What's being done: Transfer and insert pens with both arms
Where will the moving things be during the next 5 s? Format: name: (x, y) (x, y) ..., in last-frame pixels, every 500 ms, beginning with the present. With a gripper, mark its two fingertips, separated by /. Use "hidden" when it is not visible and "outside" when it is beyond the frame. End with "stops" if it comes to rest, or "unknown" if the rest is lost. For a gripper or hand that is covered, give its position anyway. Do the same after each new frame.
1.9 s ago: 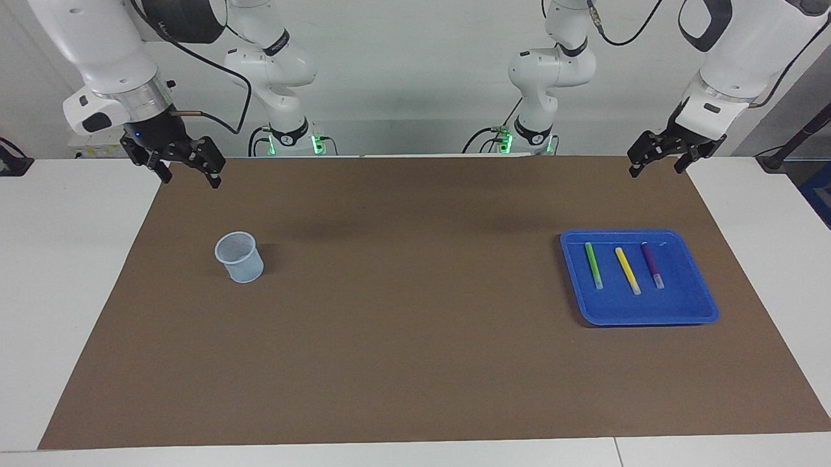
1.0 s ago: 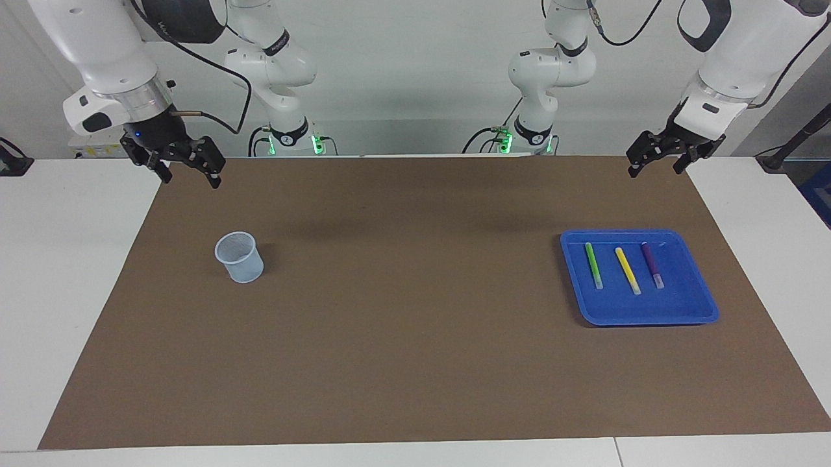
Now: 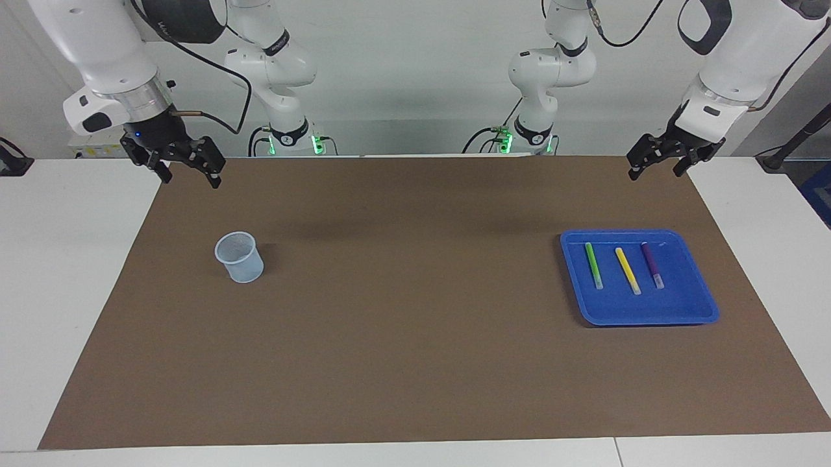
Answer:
robot's left gripper: (636, 178)/(677, 174) (630, 195)/(668, 191) (619, 203)/(656, 199) (609, 216)/(645, 212) (602, 238)/(637, 234) (596, 258)/(629, 254) (587, 274)/(620, 270) (585, 274)/(614, 270) (584, 273)/(608, 271) (591, 273)/(598, 273) (592, 274)/(598, 273)

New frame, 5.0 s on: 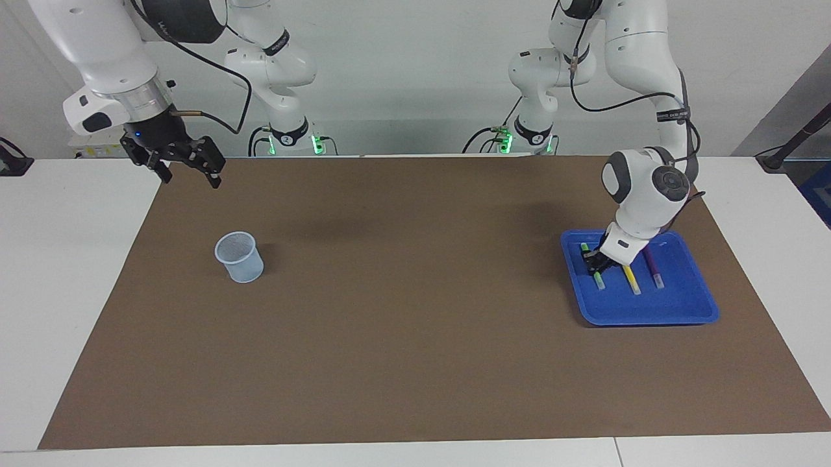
green pen: (593, 266) (600, 269) (616, 268) (598, 260) (560, 240) (528, 212) (509, 196) (501, 190) (498, 187) (494, 184) (491, 182)
robot's left gripper: (592, 273)/(598, 273) (607, 275)/(613, 274) (619, 276)/(624, 273) (603, 267)/(604, 262) (562, 247)/(561, 242) (534, 213)/(534, 208) (519, 203)/(517, 197) (509, 196)/(507, 190) (506, 193)/(505, 187) (502, 191)/(500, 185) (500, 189)/(498, 184)
robot's right gripper: (169, 180)/(215, 185) (169, 180)/(215, 185) (169, 180)/(215, 185) (172, 176)/(218, 180) (197, 154)/(245, 153) (230, 147)/(277, 140) (291, 174)/(332, 163) (363, 168)/(398, 158) (396, 175)/(428, 166) (445, 169)/(472, 164) (459, 183)/(483, 179)

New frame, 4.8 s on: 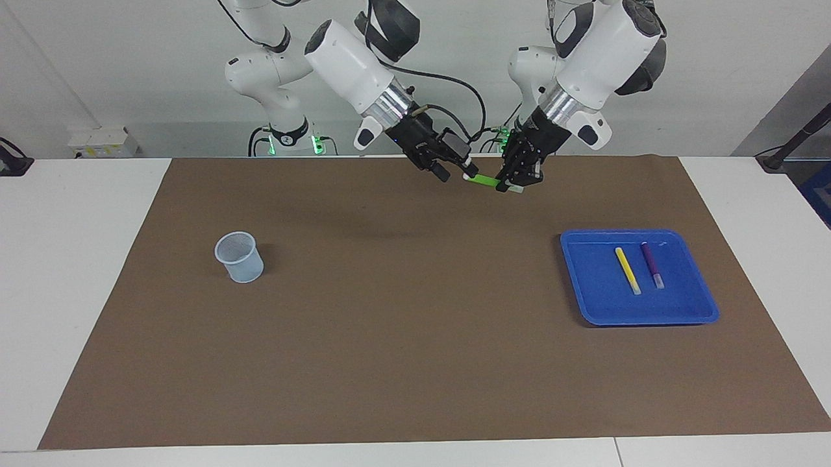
green pen: (492, 183) (491, 182) (491, 182) (492, 182) (493, 182) (491, 183) (479, 188) (454, 198) (416, 205) (299, 219) (263, 233)
robot's left gripper: (501, 190)/(499, 184) (498, 189)/(496, 184) (498, 189)/(496, 184) (501, 188)/(499, 182) (502, 188)/(500, 183) (502, 188)/(500, 183) (501, 194)/(492, 169) (491, 182)/(496, 161) (526, 173)/(547, 165) (596, 184)/(619, 184) (612, 203)/(636, 205)
robot's right gripper: (448, 178)/(475, 174) (474, 180)/(496, 178) (480, 181)/(498, 180) (486, 184)/(494, 183) (487, 185)/(492, 184) (487, 185)/(492, 184) (485, 186)/(490, 186) (443, 203)/(449, 201) (373, 212)/(380, 210) (288, 223)/(295, 219) (249, 237)/(256, 233)

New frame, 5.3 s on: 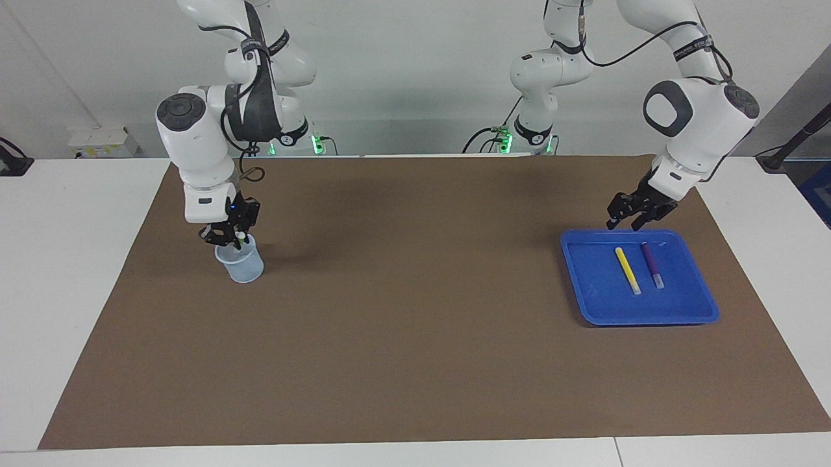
yellow pen: (627, 271) (627, 271) (627, 271) (627, 271) (627, 271) (629, 268) (630, 264) (629, 256) (615, 250) (581, 230) (535, 210)
robot's left gripper: (612, 227)/(635, 228) (622, 249)/(646, 248) (626, 269)/(649, 268) (624, 278)/(647, 276) (625, 280)/(642, 279) (632, 280)/(637, 279) (632, 274)/(637, 273) (633, 266)/(636, 263) (614, 253)/(614, 248) (578, 232)/(575, 227) (541, 215)/(538, 210)
robot's right gripper: (238, 246)/(244, 242) (232, 253)/(246, 243) (219, 246)/(252, 222) (251, 237)/(285, 215) (293, 225)/(328, 208) (314, 216)/(349, 204) (328, 210)/(362, 203) (353, 204)/(385, 200) (387, 194)/(416, 191) (419, 187)/(443, 185) (444, 177)/(465, 177)

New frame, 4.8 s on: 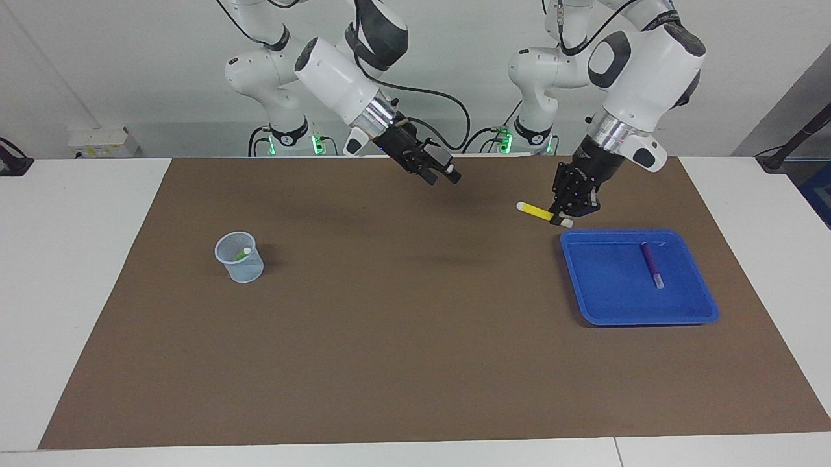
yellow pen: (544, 214) (518, 201) (509, 193) (506, 189) (506, 188) (506, 186) (506, 185) (506, 185) (506, 187) (479, 199) (402, 213)
robot's left gripper: (548, 219)/(545, 214) (526, 206)/(523, 201) (516, 199)/(513, 194) (516, 195)/(513, 190) (516, 195)/(513, 189) (516, 193)/(513, 187) (516, 192)/(513, 187) (517, 192)/(514, 187) (521, 196)/(512, 180) (525, 197)/(522, 172) (581, 188)/(592, 173)
robot's right gripper: (440, 180)/(462, 179) (467, 171)/(487, 170) (484, 180)/(504, 181) (486, 189)/(503, 189) (490, 190)/(503, 190) (497, 186)/(508, 186) (499, 188)/(506, 188) (500, 189)/(505, 189) (499, 190)/(503, 190) (475, 203)/(481, 202) (400, 218)/(407, 216)

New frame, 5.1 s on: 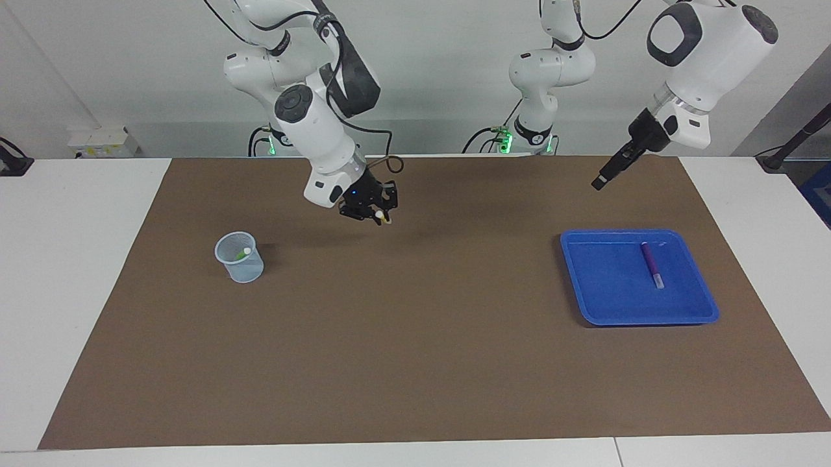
yellow pen: (384, 217) (313, 211) (259, 219) (242, 232) (236, 242) (236, 246) (242, 251) stops
purple pen: (652, 265) (652, 265) (652, 265) (652, 265) (652, 265) (652, 265) (652, 265) (653, 265) (650, 264) (640, 251) (632, 237)
robot's left gripper: (595, 187)/(608, 175) (631, 187)/(654, 182) (644, 216)/(670, 213) (645, 243)/(671, 240) (645, 262)/(671, 261) (645, 268)/(669, 267) (646, 273)/(666, 272) (655, 275)/(661, 275) (650, 273)/(656, 273) (645, 261)/(650, 259) (625, 238)/(627, 234)
robot's right gripper: (382, 221)/(390, 218) (316, 216)/(324, 212) (257, 222)/(265, 217) (239, 241)/(247, 235) (231, 246)/(239, 241) (233, 247)/(241, 242) (222, 252)/(254, 230) (246, 246)/(281, 225) (261, 239)/(297, 220) (280, 232)/(317, 216) (299, 224)/(336, 213)

